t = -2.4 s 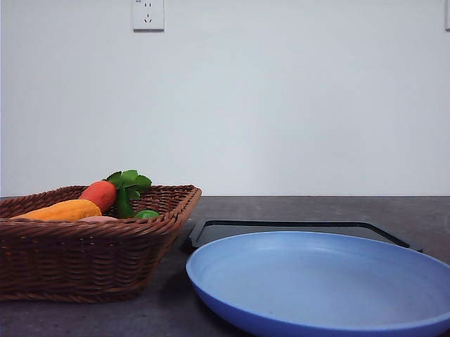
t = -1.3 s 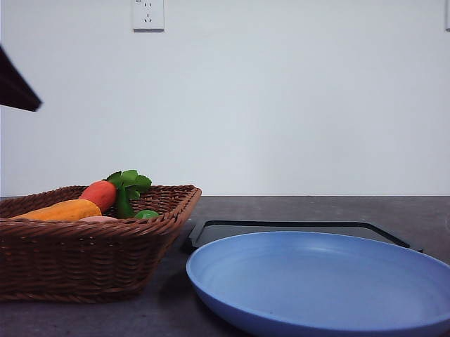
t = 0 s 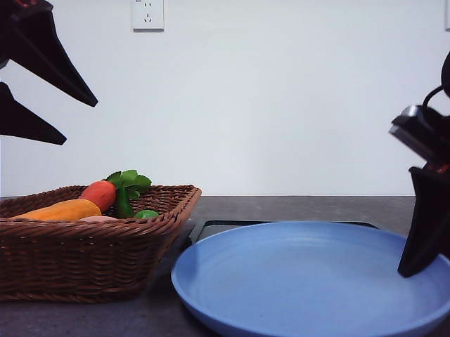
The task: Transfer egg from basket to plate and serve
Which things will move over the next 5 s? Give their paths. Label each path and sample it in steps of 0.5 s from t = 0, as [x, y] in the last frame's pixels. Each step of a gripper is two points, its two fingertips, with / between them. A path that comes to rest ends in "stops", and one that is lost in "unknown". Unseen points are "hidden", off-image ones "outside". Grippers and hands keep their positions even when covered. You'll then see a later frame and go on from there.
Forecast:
pinkish-brown egg: [98, 234] [98, 234] [98, 234] hidden hidden hidden hidden [308, 42] [303, 122] [287, 196] [278, 213]
blue plate: [315, 282] [334, 226] [352, 173] [354, 167] [354, 167] [349, 172] [345, 176] [344, 185] [348, 199] [353, 216] [328, 222]
robot's left gripper: [73, 136]/[96, 105] [68, 159]/[96, 139] [99, 226]/[122, 227] [106, 254]/[126, 258] [108, 259]/[121, 262] [107, 248]/[116, 249] [225, 44]/[237, 32] [359, 88]/[382, 76] [356, 178]/[398, 172] [340, 147]/[387, 134] [240, 27]/outside
robot's right gripper: [398, 276]/[398, 276] [418, 198]/[418, 198] [439, 154]/[439, 154] [441, 148]/[441, 148] [441, 148]/[441, 148] [441, 148]/[441, 148] [435, 161]/[435, 161] [431, 172]/[431, 172] [437, 177]/[437, 177] [448, 209]/[448, 209] [390, 210]/[390, 210]

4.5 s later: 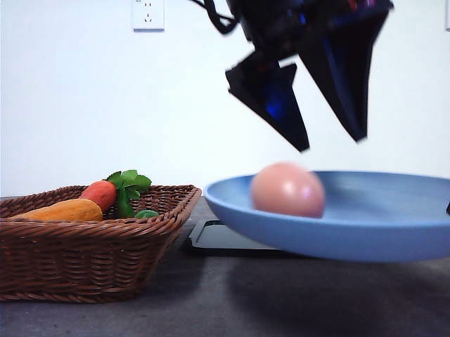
pinkish-brown egg: [288, 194] [279, 213] [270, 216] [266, 219] [269, 220] stops
blue plate: [355, 216] [329, 222] [308, 223] [295, 225] stops
robot's left gripper: [343, 157]/[390, 146] [253, 37]/[285, 7] outside outside outside outside [41, 38]/[41, 38] [13, 85]/[13, 85] outside outside outside
robot's right gripper: [449, 204]/[449, 204] [396, 212]/[396, 212] [351, 221]/[351, 221] [347, 223]/[363, 236] [389, 146]/[390, 146] [421, 4]/[421, 4] [421, 54]/[421, 54] [424, 80]/[424, 80] stops

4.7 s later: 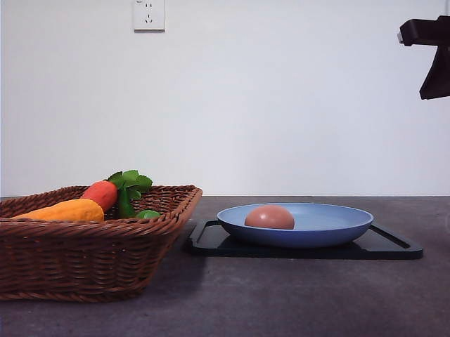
robot's right gripper: [423, 78]/[423, 78] [423, 78]/[423, 78] [423, 78]/[423, 78] outside outside outside stops

